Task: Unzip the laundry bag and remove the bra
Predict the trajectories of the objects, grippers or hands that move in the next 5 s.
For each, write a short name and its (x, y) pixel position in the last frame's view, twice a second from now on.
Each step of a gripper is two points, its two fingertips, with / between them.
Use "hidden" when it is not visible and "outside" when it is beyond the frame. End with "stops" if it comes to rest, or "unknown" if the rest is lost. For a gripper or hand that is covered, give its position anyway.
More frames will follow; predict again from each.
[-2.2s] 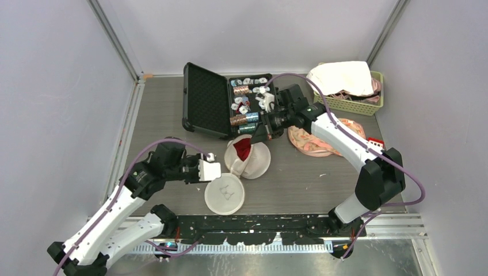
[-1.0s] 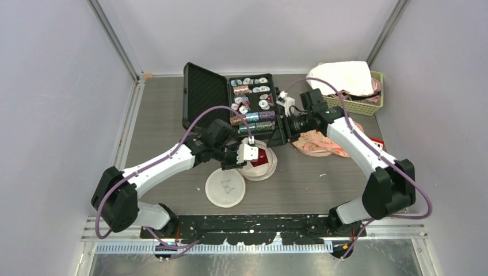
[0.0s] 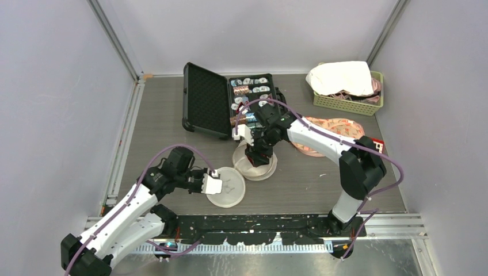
white round mesh laundry bag: (242, 173) (242, 174) (242, 174) (242, 174) (242, 173) (242, 172) (239, 172) (239, 172) (239, 171) (239, 171) (232, 181)
robot's left gripper: (215, 181)/(214, 187) (219, 186)/(217, 192) (220, 183)/(218, 189) (219, 181)/(217, 188) (216, 181)/(215, 188) (215, 182)/(214, 189) (216, 178)/(216, 184) (237, 134)/(244, 148) (250, 135)/(252, 138) (250, 138)/(251, 139) (250, 152)/(250, 153)
robot's right gripper: (255, 166)/(255, 155) (255, 167)/(254, 155) (255, 165)/(254, 154) (254, 161)/(254, 161) (250, 148)/(250, 148) (247, 133)/(247, 133) (246, 124)/(246, 124) (245, 127)/(245, 127) (248, 128)/(248, 128) (259, 128)/(266, 124) (262, 143)/(266, 141)

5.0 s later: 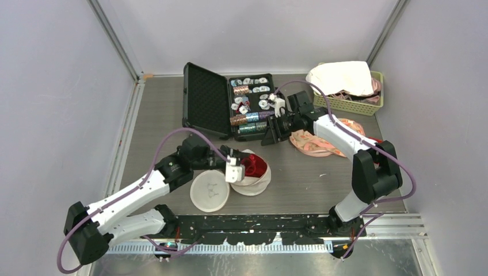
red bra: (254, 165) (249, 163) (246, 164) (247, 151) (246, 150) (245, 149) (245, 147) (237, 135) (233, 120) (239, 96) (257, 59)
white round mesh laundry bag: (231, 181) (228, 180) (221, 181) (226, 171) (226, 170) (226, 171) (226, 173) (227, 170) stops
robot's left gripper: (250, 155)/(250, 156) (246, 154)/(246, 155) (243, 153)/(243, 153) (243, 137)/(243, 138) (241, 135)/(241, 136) (243, 139)/(243, 140) (245, 135)/(245, 136) (233, 142)/(234, 150) (226, 145)/(229, 159) (219, 134)/(228, 152) (230, 94)/(244, 111)
robot's right gripper: (262, 144)/(267, 142) (263, 157)/(269, 154) (258, 172)/(263, 169) (259, 165)/(264, 163) (266, 156)/(273, 151) (260, 153)/(266, 142) (248, 145)/(248, 144) (241, 124)/(242, 124) (239, 110)/(239, 109) (247, 89)/(247, 89) (265, 48)/(265, 48)

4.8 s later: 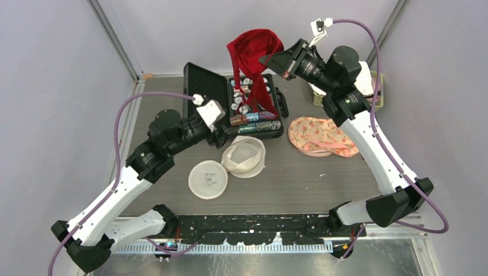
red bra: (255, 65) (263, 47) (260, 48) (258, 50) (255, 64) (253, 92) (253, 117) (253, 137) (253, 155) (254, 159) (255, 147)
robot's left gripper: (227, 111)/(239, 127) (222, 65)/(241, 78) (240, 55)/(253, 67) (251, 53)/(253, 55) (251, 63)/(252, 64) (251, 84)/(251, 85) (252, 122)/(252, 123) (251, 151)/(251, 152) (251, 159)/(251, 160) (250, 162)/(250, 163) (249, 147)/(246, 158)
robot's right gripper: (260, 59)/(260, 59) (268, 39)/(268, 39) (266, 38)/(266, 38) (259, 44)/(259, 44) (260, 64)/(262, 64) (284, 95)/(295, 90) (286, 102)/(292, 93) (268, 125)/(269, 112) (264, 142)/(263, 124) (255, 152)/(253, 143) (259, 129)/(259, 129)

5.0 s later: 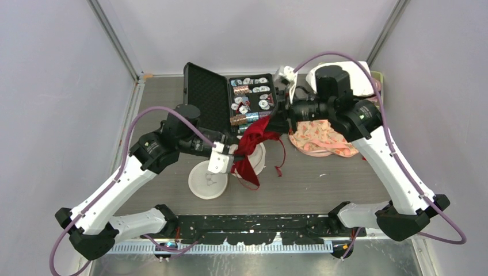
red bra: (255, 146) (294, 74) (333, 35) (359, 34) (365, 22) (367, 39) (369, 56) (370, 73) (356, 78) (344, 78) (341, 78)
robot's left gripper: (249, 144)/(245, 157) (233, 107)/(242, 134) (224, 107)/(239, 128) (222, 111)/(237, 132) (220, 111)/(235, 131) (219, 110)/(234, 130) (217, 113)/(233, 132) (217, 114)/(232, 133) (214, 115)/(229, 134) stops
robot's right gripper: (260, 126)/(260, 126) (311, 53)/(311, 53) (355, 20)/(355, 20) (380, 21)/(380, 21) (395, 2)/(395, 2) (385, 39)/(386, 39) (402, 46)/(402, 46) (411, 52)/(411, 52) (370, 56)/(370, 56) (348, 73)/(348, 73) (340, 75)/(347, 77)

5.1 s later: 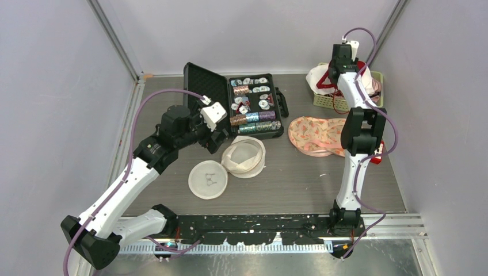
red bra: (341, 79) (339, 77) (338, 76) (343, 82) (357, 81) (347, 80) (342, 83) (342, 83) (342, 83) (334, 92) (329, 97)
robot's right gripper: (338, 76)/(348, 78) (335, 76)/(348, 78) (339, 74)/(354, 76) (355, 82)/(358, 82) (365, 77)/(373, 79) (345, 77)/(355, 79) (328, 80)/(345, 83) (335, 75)/(353, 78) (337, 64)/(354, 68) (334, 73)/(350, 76) (332, 81)/(348, 80)

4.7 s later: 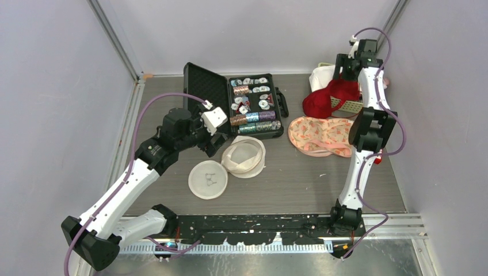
red bra: (330, 97) (329, 97) (327, 98) (327, 98) (327, 98) (327, 98) (329, 97) (336, 90) (341, 84) (345, 79) (341, 79)
robot's right gripper: (333, 78)/(349, 79) (332, 80)/(349, 77) (311, 90)/(321, 79) (314, 104)/(321, 92) (318, 99)/(324, 89) (322, 97)/(328, 87) (329, 94)/(329, 94) (340, 81)/(340, 81) (359, 64)/(359, 64) (352, 70)/(357, 68) (345, 72)/(362, 67)

